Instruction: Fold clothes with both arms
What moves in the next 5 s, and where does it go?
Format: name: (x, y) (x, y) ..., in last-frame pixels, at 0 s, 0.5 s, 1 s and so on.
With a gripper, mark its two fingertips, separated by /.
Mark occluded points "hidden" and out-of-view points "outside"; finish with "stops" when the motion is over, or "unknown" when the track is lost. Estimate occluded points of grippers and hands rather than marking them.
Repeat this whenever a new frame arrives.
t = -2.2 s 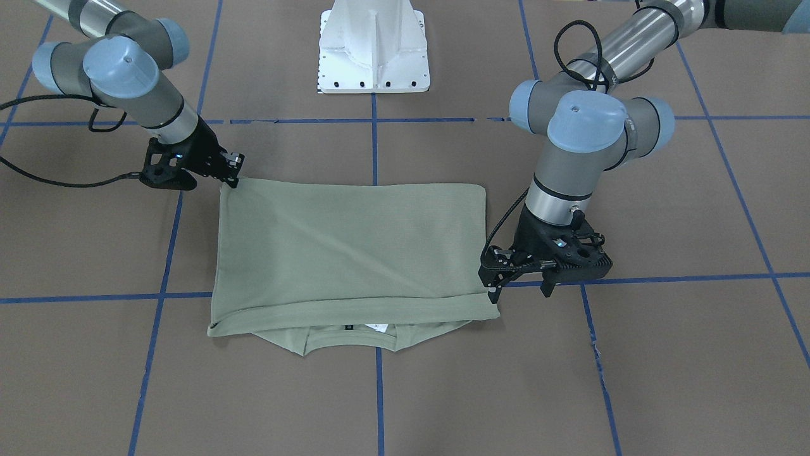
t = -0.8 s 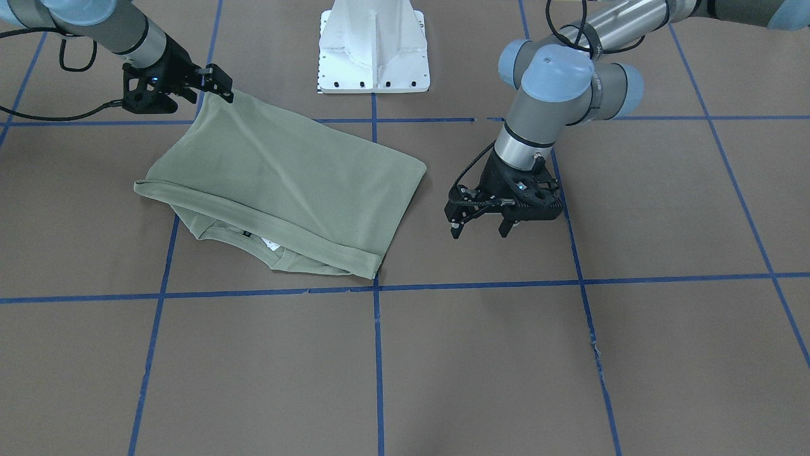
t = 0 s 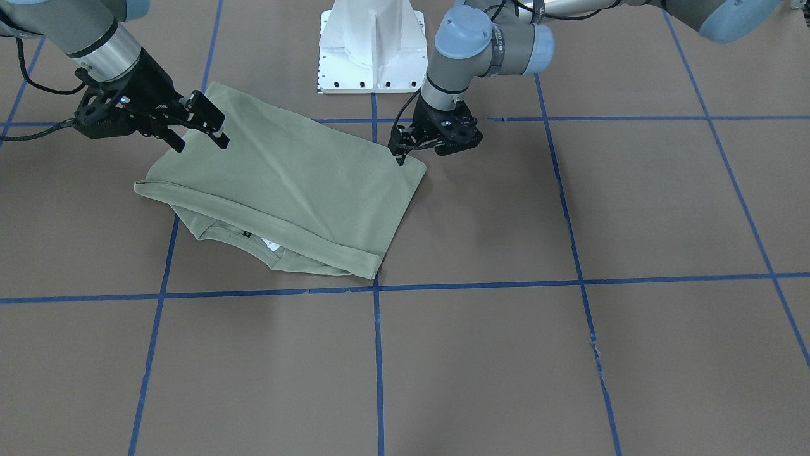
green T-shirt: (289, 193) (289, 193) (291, 194) (313, 207) (334, 221) (350, 238) (357, 261) (362, 279) stops
robot's left gripper: (435, 154)/(400, 163) (428, 161)/(396, 172) (417, 165)/(401, 171) (412, 170)/(410, 171) (450, 216)/(448, 217) (473, 291)/(470, 292) (442, 358)/(439, 359) (454, 378)/(436, 382) (504, 367)/(454, 371) (531, 300)/(483, 301) (533, 259)/(484, 258)
robot's right gripper: (225, 146)/(185, 149) (225, 146)/(185, 150) (224, 146)/(183, 149) (222, 147)/(181, 150) (222, 147)/(182, 150) (224, 147)/(183, 150) (223, 151)/(183, 153) (227, 155)/(186, 158) (241, 168)/(198, 171) (284, 179)/(237, 183) (320, 177)/(277, 184)

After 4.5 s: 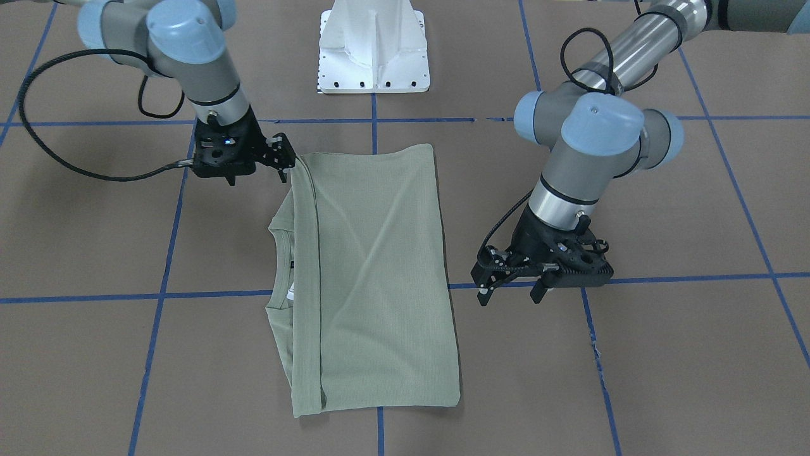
robot's left gripper: (531, 302)/(483, 303) (533, 259)/(484, 259) (528, 255)/(480, 254) (523, 252)/(475, 251) (517, 249)/(469, 248) (515, 248)/(468, 247) (516, 249)/(469, 247) (517, 250)/(469, 248) (516, 249)/(469, 248) (514, 248)/(467, 246) (510, 242)/(462, 238)
robot's right gripper: (282, 179)/(235, 182) (319, 177)/(276, 184) (319, 171)/(278, 178) (309, 171)/(268, 177) (291, 173)/(249, 179) (265, 171)/(222, 178) (304, 191)/(260, 200) (313, 198)/(270, 206) (298, 198)/(255, 205) (277, 205)/(233, 211) (269, 214)/(223, 221)

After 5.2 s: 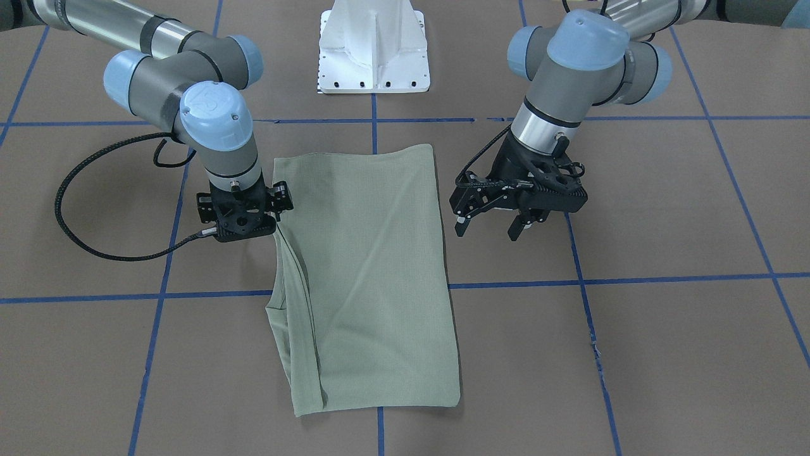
robot's right gripper: (276, 218)/(229, 226) (309, 252)/(263, 263) (305, 268)/(260, 279) (299, 273)/(252, 283) (274, 283)/(227, 294) (265, 293)/(215, 305) (298, 315)/(247, 327) (310, 330)/(261, 343) (308, 338)/(259, 352) (289, 350)/(239, 364) (272, 361)/(220, 376)

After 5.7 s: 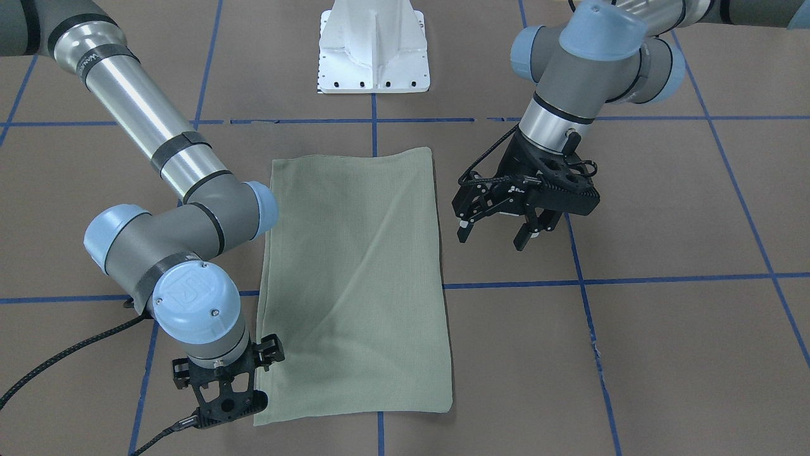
robot's left gripper: (514, 247)/(462, 239) (470, 207)/(425, 202) (449, 144)/(415, 149) (437, 137)/(406, 147) (439, 145)/(410, 156) (437, 149)/(411, 158) (429, 156)/(405, 165) (429, 160)/(408, 168) (426, 159)/(409, 166) (418, 161)/(416, 162) (414, 145)/(412, 146)
robot's right gripper: (262, 366)/(206, 381) (266, 303)/(210, 316) (241, 225)/(188, 231) (244, 198)/(193, 203) (246, 197)/(196, 202) (247, 198)/(196, 203) (247, 198)/(196, 203) (247, 198)/(196, 203) (246, 198)/(196, 203) (248, 198)/(198, 203) (269, 188)/(221, 189)

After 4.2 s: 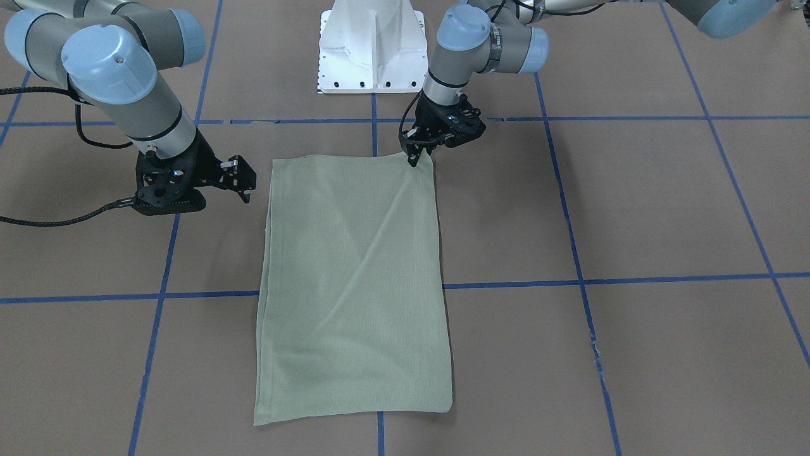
green T-shirt: (354, 289) (357, 279) (359, 270) (361, 263) (361, 263) (361, 262) (361, 262) (361, 261) (361, 261) (362, 254) (363, 242)
robot's left gripper: (423, 160)/(411, 165) (417, 159)/(415, 160) (409, 133)/(407, 134) (405, 127)/(403, 128) (402, 125)/(400, 126) (401, 125)/(399, 125) (401, 124)/(399, 125) (401, 124)/(398, 125) (401, 124)/(399, 125) (402, 119)/(400, 120) (406, 96)/(404, 97)
robot's right gripper: (246, 199)/(196, 203) (252, 196)/(202, 200) (292, 173)/(246, 172) (328, 143)/(288, 137) (322, 146)/(285, 135) (319, 151)/(282, 140) (318, 153)/(282, 141) (313, 154)/(286, 145) (304, 150)/(302, 149) (308, 145)/(305, 144) (311, 112)/(309, 112)

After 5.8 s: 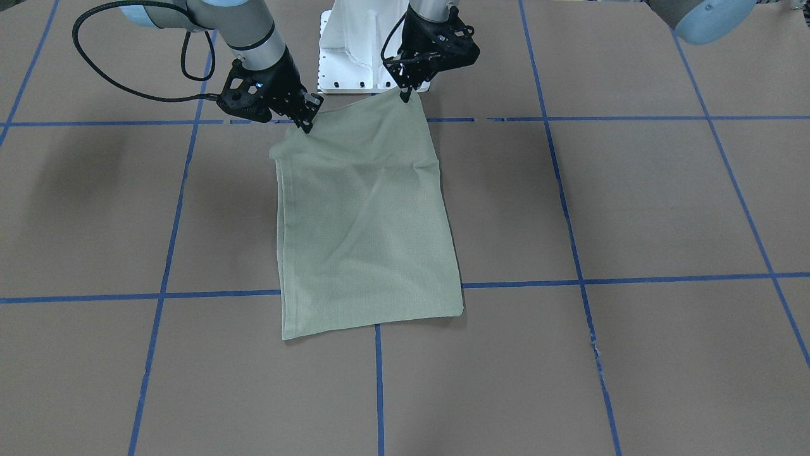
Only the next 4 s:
green T-shirt: (364, 220) (366, 243) (367, 264) stops
robot's left gripper: (407, 100)/(405, 100) (418, 166)/(415, 167) (425, 218)/(423, 219) (433, 266)/(429, 268) (472, 291)/(443, 303) (533, 297)/(486, 309) (677, 306)/(622, 307) outside/(805, 287) outside
robot's right gripper: (308, 129)/(306, 128) (312, 189)/(309, 188) (312, 251)/(310, 249) (315, 278)/(312, 277) (327, 307)/(299, 294) (338, 299)/(295, 283) (240, 302)/(187, 295) (22, 286)/outside outside

